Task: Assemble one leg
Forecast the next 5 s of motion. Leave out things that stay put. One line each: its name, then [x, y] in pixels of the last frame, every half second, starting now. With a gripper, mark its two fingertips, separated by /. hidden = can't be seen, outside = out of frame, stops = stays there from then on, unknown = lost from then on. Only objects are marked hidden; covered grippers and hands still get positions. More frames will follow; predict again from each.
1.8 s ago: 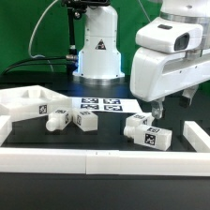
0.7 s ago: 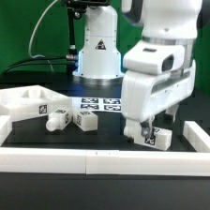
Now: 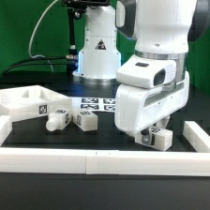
white table leg with tags: [151, 137] [158, 94] [163, 78] [166, 84] [168, 91] [170, 98] [170, 106] [170, 109] stops
gripper: [147, 144]/[158, 137] [151, 109]/[158, 106] [161, 83]/[170, 82] [162, 85]/[172, 84] [164, 93]/[173, 92] [167, 107]/[176, 106] [165, 111]/[178, 108] [150, 80]/[175, 77] [149, 82]/[174, 79] [131, 94]/[162, 94] [131, 100]/[162, 103]

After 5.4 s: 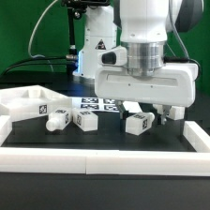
white table leg with tags: [139, 123] [138, 110] [137, 100] [133, 103] [125, 112] stops
gripper: [127, 121]/[157, 125] [135, 121]/[148, 123] [132, 97]/[144, 98] [124, 106]/[136, 106] [116, 110]/[133, 111] [98, 78]/[127, 77] [89, 73]/[119, 72] [53, 69]/[82, 67] [37, 72]/[66, 69] [6, 82]/[34, 80] outside/[24, 86]

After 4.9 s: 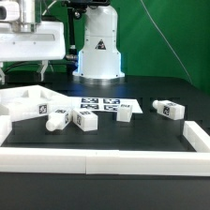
white square tabletop: [29, 102] [29, 102] [31, 102] [41, 100] [65, 76] [107, 91] [128, 110] [130, 113] [148, 131] [156, 138] [156, 138]
gripper: [5, 84]/[33, 81] outside/[15, 105] outside/[12, 107] [6, 108]/[9, 108] [30, 83]/[32, 83] [73, 95]/[76, 95] [81, 110]/[84, 110] [82, 111]/[85, 111] [102, 130]/[105, 130] [107, 142]/[110, 142] [106, 144]/[110, 144]

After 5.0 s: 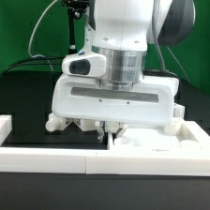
white table leg with tags: hidden hidden hidden [125, 112] [125, 112] [125, 112] [125, 112] [125, 112] [125, 112] [125, 109] [132, 100]
gripper: [106, 144]/[110, 144] [103, 143]/[113, 143] [100, 98]/[135, 100] [106, 98]/[139, 100] [112, 92]/[144, 95] [110, 96]/[141, 99] [111, 97]/[141, 100] [112, 102]/[141, 105] [110, 109]/[138, 112] [117, 110]/[129, 111] [125, 90]/[138, 91]

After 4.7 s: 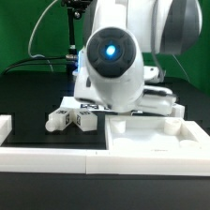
white table leg with tags: [125, 108] [136, 95] [147, 82] [161, 86] [183, 89] [193, 92] [195, 93] [196, 102] [196, 112] [197, 118] [196, 117]
gripper: [119, 108]/[131, 110] [127, 87]/[141, 88] [140, 78]/[155, 78] [160, 68]/[176, 69] [176, 76]/[194, 76] [182, 78]/[199, 78] [185, 78]/[203, 78] [189, 90]/[207, 90] [188, 102]/[205, 102] stops

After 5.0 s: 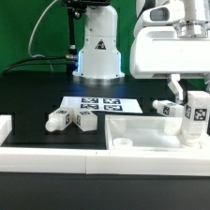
white table leg with tags: [196, 117] [194, 121] [194, 124] [194, 124] [194, 124] [196, 124] [197, 124] [196, 125] stops
gripper: [187, 102]/[204, 102] [180, 106]/[197, 106] [186, 111]/[203, 111] [178, 111]/outside [180, 111]/outside [182, 116]/outside [189, 116]/[207, 117] [190, 117]/[207, 120] [191, 117]/[203, 121] [187, 116]/[207, 124] [177, 115]/outside

